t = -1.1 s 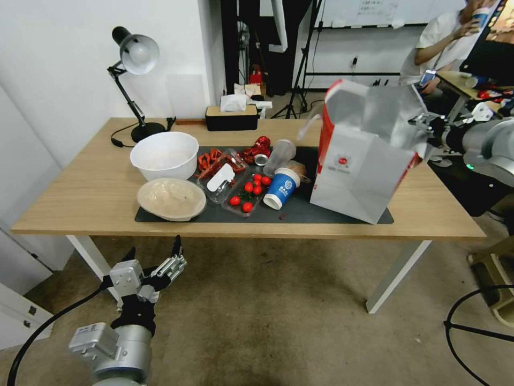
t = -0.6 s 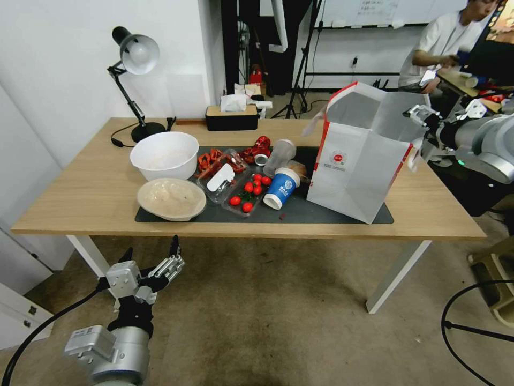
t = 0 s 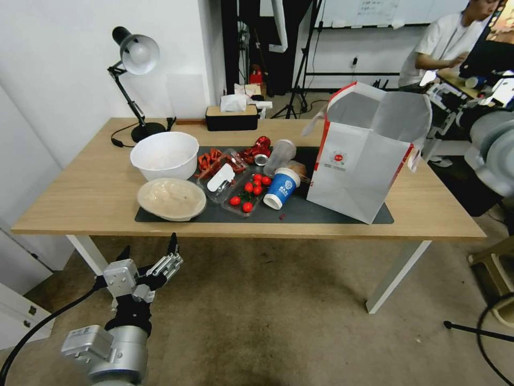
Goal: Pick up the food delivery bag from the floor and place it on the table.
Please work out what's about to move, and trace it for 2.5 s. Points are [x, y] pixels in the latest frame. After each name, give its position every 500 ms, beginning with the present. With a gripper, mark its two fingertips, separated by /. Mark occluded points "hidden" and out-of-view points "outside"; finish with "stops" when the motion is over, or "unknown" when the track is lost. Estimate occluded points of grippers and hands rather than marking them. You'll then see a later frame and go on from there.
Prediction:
robot's left gripper: [131, 246]/[175, 234] [126, 243]/[171, 231] [120, 239]/[167, 227] [127, 237]/[173, 229] [131, 242]/[177, 234] [135, 247]/[180, 239]
robot's right gripper: [464, 105]/[430, 82] [418, 104]/[376, 106] [390, 151]/[347, 160] [396, 219]/[354, 225] [396, 234]/[355, 239] [396, 232]/[355, 237]

